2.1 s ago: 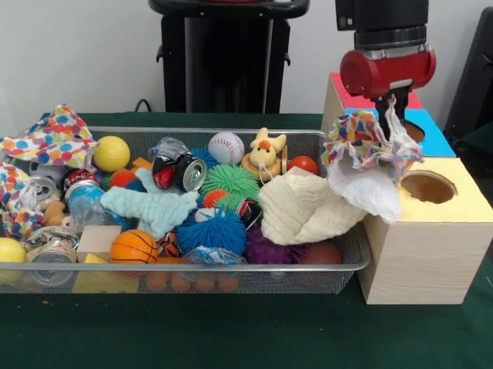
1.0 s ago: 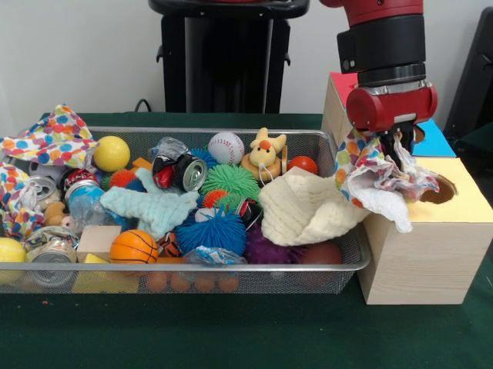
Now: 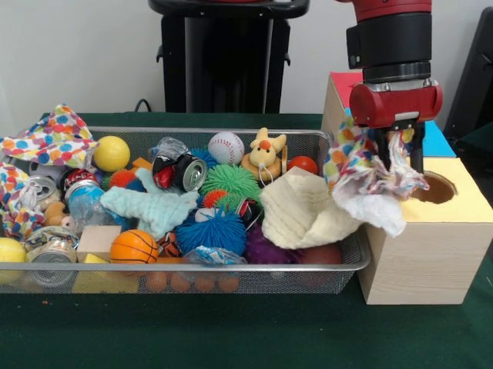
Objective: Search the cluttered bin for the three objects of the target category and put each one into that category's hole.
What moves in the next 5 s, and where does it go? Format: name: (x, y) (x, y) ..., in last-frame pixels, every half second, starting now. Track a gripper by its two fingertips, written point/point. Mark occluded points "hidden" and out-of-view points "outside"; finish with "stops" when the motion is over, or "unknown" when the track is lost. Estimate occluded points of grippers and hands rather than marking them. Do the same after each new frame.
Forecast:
polka-dot cloth: (374, 174) (367, 176) (363, 177) (363, 175) (365, 177) (365, 181) (371, 179) (383, 173) (389, 167) (391, 155) (388, 145)
cream cloth: (312, 210) (312, 212) (312, 214) (314, 218) (314, 218) (313, 218) (314, 218) (317, 216) (319, 215) (321, 212) (322, 211)
gripper: (402, 180)/(399, 180) (413, 177)/(387, 182) (410, 174)/(383, 179) (420, 158)/(392, 161) (425, 163)/(397, 167) (417, 184)/(388, 187) (423, 186)/(393, 188) (421, 186)/(405, 188) (418, 187)/(418, 187) (421, 165)/(421, 165) (420, 142)/(420, 142)

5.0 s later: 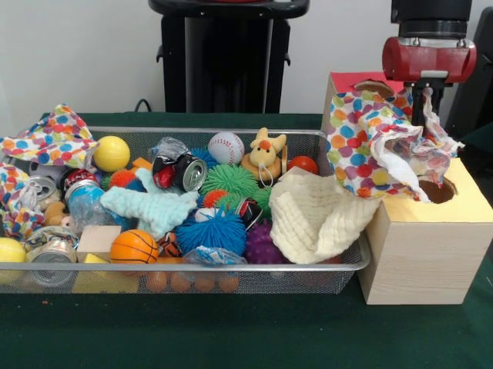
polka-dot cloth: (388, 145) (409, 128) (432, 102) (458, 89) (471, 86) (456, 121) (440, 150) (438, 154) (435, 157) (420, 161) (424, 161)
cream cloth: (322, 211) (327, 206) (330, 202) (317, 218) stops
gripper: (420, 139)/(420, 139) (441, 114)/(441, 114) (467, 75)/(467, 75) (490, 50)/(490, 50) outside (478, 74)/(478, 74) (452, 109)/(452, 109) (455, 128)/(455, 128) (455, 138)/(455, 138) (423, 161)/(423, 161) (427, 159)/(427, 159)

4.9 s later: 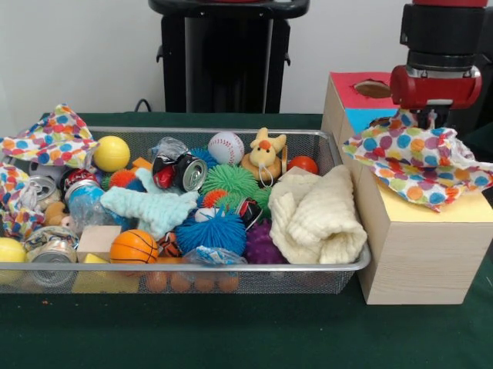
polka-dot cloth: (421, 160) (438, 165) (451, 174) (448, 176) (446, 189) (447, 203) (443, 199) (434, 180) (462, 152) (469, 148) (423, 160)
gripper: (423, 158)/(423, 158) (456, 165)/(456, 165) (481, 168)/(481, 168) (478, 165)/(478, 165) (470, 174)/(470, 174) (474, 181)/(474, 181) (467, 175)/(467, 175) (456, 159)/(456, 159) (487, 127)/(487, 127) (487, 120)/(487, 120) (425, 132)/(425, 132)

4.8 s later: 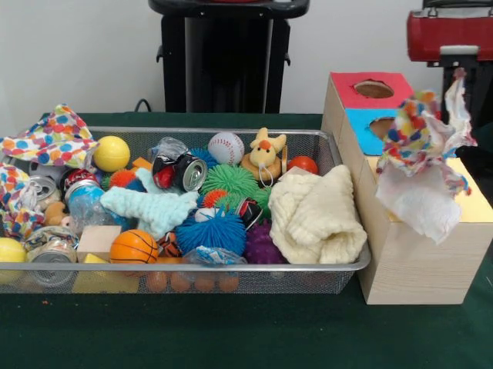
polka-dot cloth: (424, 158) (423, 164) (436, 164) (462, 157) (430, 183) (402, 213) (418, 203) (433, 166) (441, 143) (423, 161) (408, 185)
gripper: (451, 126)/(451, 126) (411, 147)/(411, 147) (469, 144)/(469, 144) (488, 135)/(488, 135) (461, 150)/(461, 150) (416, 189)/(416, 189) (432, 193)/(432, 193) (458, 155)/(458, 155) (466, 118)/(466, 118) (439, 140)/(439, 140) (399, 183)/(399, 183)

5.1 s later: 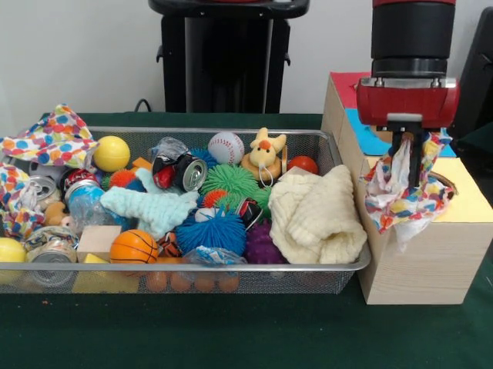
polka-dot cloth: (408, 188) (419, 183) (428, 179) (431, 180) (432, 182) (432, 187) (429, 191) (428, 194) stops
gripper: (399, 187)/(399, 187) (416, 190)/(416, 190) (422, 185)/(422, 185) (416, 191)/(416, 191) (416, 204)/(416, 204) (411, 216)/(411, 216) (406, 222)/(406, 222) (405, 235)/(405, 235) (406, 237)/(406, 237) (418, 238)/(406, 237) (424, 238)/(403, 235)

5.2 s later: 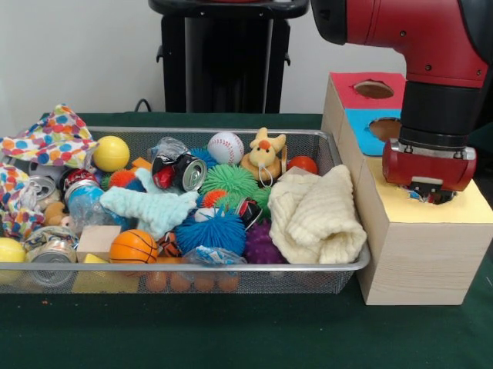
polka-dot cloth: (431, 197) (430, 196) (428, 194) (428, 192) (428, 190) (429, 189) (432, 187) (432, 186) (432, 185) (433, 183) (433, 180)
gripper: (424, 238)/(403, 235) (423, 238)/(403, 235) (408, 232)/(407, 232) (405, 228)/(405, 228) (403, 219)/(403, 219) (405, 213)/(405, 213) (415, 210)/(415, 210) (425, 212)/(425, 212) (423, 212)/(423, 212) (418, 207)/(418, 207) (424, 197)/(424, 197)

